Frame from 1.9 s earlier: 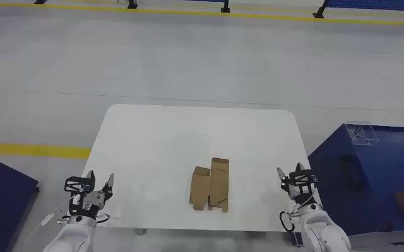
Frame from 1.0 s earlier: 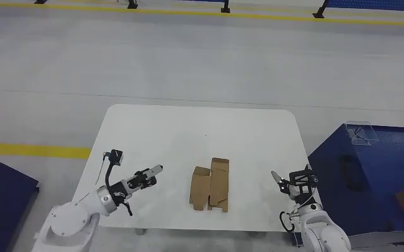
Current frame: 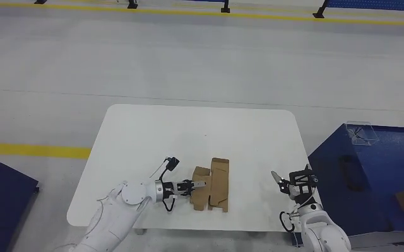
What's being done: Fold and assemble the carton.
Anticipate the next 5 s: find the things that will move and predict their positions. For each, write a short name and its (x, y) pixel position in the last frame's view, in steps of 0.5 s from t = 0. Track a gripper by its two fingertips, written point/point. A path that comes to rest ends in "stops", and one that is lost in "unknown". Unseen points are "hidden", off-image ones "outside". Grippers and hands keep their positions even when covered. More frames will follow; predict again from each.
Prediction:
brown cardboard carton: (211, 185) (212, 178) (212, 175) (212, 176) (219, 177) (227, 184) (230, 182) (233, 176) (234, 160) (227, 165) (243, 143)
robot's left gripper: (194, 189)/(205, 182) (204, 180)/(204, 179) (198, 175)/(198, 175) (197, 175)/(197, 175) (205, 178)/(205, 178) (213, 182)/(213, 182) (190, 172)/(185, 164) (174, 172)/(164, 160) stops
robot's right gripper: (269, 173)/(307, 166) (269, 173)/(307, 166) (269, 173)/(307, 166) (267, 171)/(303, 163) (249, 165)/(249, 179) (241, 174)/(237, 181) (243, 175)/(243, 175) (243, 172)/(243, 172) (253, 159)/(253, 159) (243, 163)/(243, 163) (229, 158)/(229, 159)

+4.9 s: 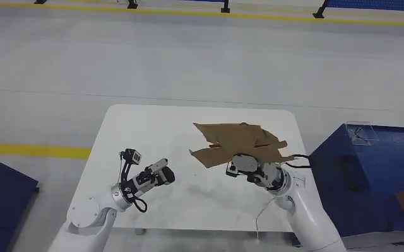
brown cardboard carton: (242, 144) (247, 138) (254, 134) (260, 133) (263, 128) (304, 103) (298, 108) (250, 139) (248, 135) (246, 132) (244, 129)
robot's right gripper: (238, 152)/(238, 153) (217, 159)/(217, 160) (262, 144)/(261, 145) (280, 131)/(279, 131) (270, 132)/(269, 132) (311, 104)/(312, 104) (288, 133)/(289, 133) (261, 142)/(262, 142) (307, 121)/(308, 121) (269, 121)/(269, 121) (256, 130)/(256, 130)

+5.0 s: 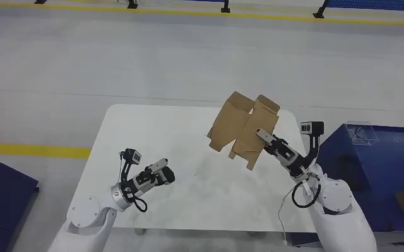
brown cardboard carton: (244, 129) (270, 112) (268, 118) (286, 113) (241, 147) (226, 154) (218, 161) (207, 171) (201, 175) (203, 186) (203, 189)
robot's left gripper: (174, 172)/(164, 160) (174, 172)/(164, 160) (174, 172)/(164, 160) (174, 172)/(164, 160) (174, 172)/(164, 160) (174, 172)/(164, 160) (175, 174)/(175, 168) (193, 176)/(194, 173) (192, 167)/(192, 167) (194, 178)/(194, 178) (195, 179)/(195, 180)
robot's right gripper: (256, 130)/(256, 130) (279, 120)/(279, 121) (264, 131)/(264, 131) (291, 111)/(291, 111) (244, 153)/(243, 153) (243, 152)/(243, 152) (219, 170)/(219, 170) (216, 169)/(216, 169) (219, 159)/(217, 166) (228, 146)/(220, 166) (218, 159)/(218, 160)

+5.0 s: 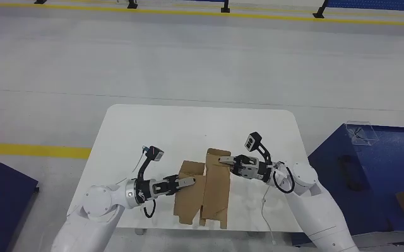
brown cardboard carton: (203, 189) (216, 182) (226, 174) (228, 168) (229, 162) (242, 153) (244, 151) (242, 150) (244, 147) (240, 151) (237, 155)
robot's left gripper: (195, 179)/(195, 180) (199, 182)/(199, 199) (218, 186)/(223, 208) (211, 184)/(214, 205) (197, 168)/(199, 193) (192, 163)/(189, 196) (197, 155)/(225, 204) (190, 144)/(222, 179) (186, 140)/(219, 176) (189, 146)/(222, 173) (195, 142)/(225, 169)
robot's right gripper: (218, 159)/(218, 160) (226, 150)/(226, 150) (218, 159)/(218, 159) (233, 145)/(233, 145) (241, 135)/(241, 135) (248, 129)/(248, 129) (232, 134)/(232, 134) (228, 137)/(228, 137) (230, 133)/(230, 134) (227, 137)/(227, 137) (227, 139)/(227, 139)

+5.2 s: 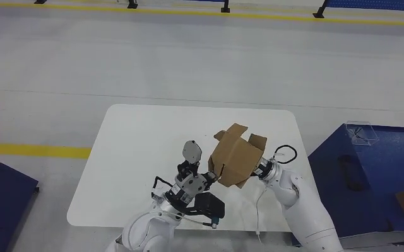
brown cardboard carton: (237, 156) (235, 157) (234, 157) (225, 153) (210, 147) (217, 152) (223, 157) (229, 162) (232, 168) (235, 174) (238, 176)
robot's left gripper: (196, 141)/(225, 168) (202, 143)/(226, 166) (218, 153)/(218, 154) (219, 154)/(219, 154) (199, 144)/(199, 144) (201, 145)/(202, 145) (205, 151)/(205, 151) (212, 162)/(212, 162) (220, 170)/(220, 169) (222, 179)/(221, 179) (223, 181)/(223, 181)
robot's right gripper: (225, 141)/(225, 141) (225, 142)/(225, 142) (222, 144)/(222, 145) (228, 136)/(217, 157) (275, 112)/(250, 146) (274, 115)/(251, 151) (309, 104)/(275, 146) (310, 105)/(276, 148) (301, 113)/(264, 159) (287, 124)/(254, 173) (279, 133)/(250, 181)

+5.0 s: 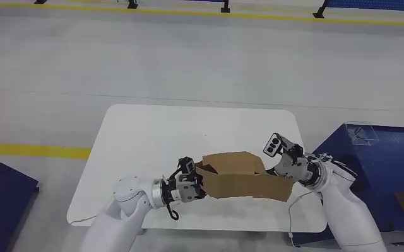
brown cardboard carton: (238, 176) (243, 184) (243, 181) (249, 166) (254, 155) (249, 167) (245, 179) (243, 184) (241, 187) (242, 188) (244, 188)
robot's left gripper: (223, 181)/(223, 181) (228, 186)/(228, 185) (227, 186)/(227, 185) (223, 185)/(222, 173) (219, 198)/(216, 161) (197, 163)/(167, 131) (204, 165)/(196, 159) (211, 169)/(207, 160) (213, 172)/(210, 167) (222, 176)/(224, 172) (221, 174)/(222, 168)
robot's right gripper: (279, 133)/(250, 181) (266, 140)/(245, 187) (249, 166)/(247, 172) (250, 168)/(250, 169) (264, 148)/(264, 148) (255, 160)/(255, 160) (247, 184)/(247, 184) (246, 185)/(246, 185) (240, 191)/(240, 191) stops

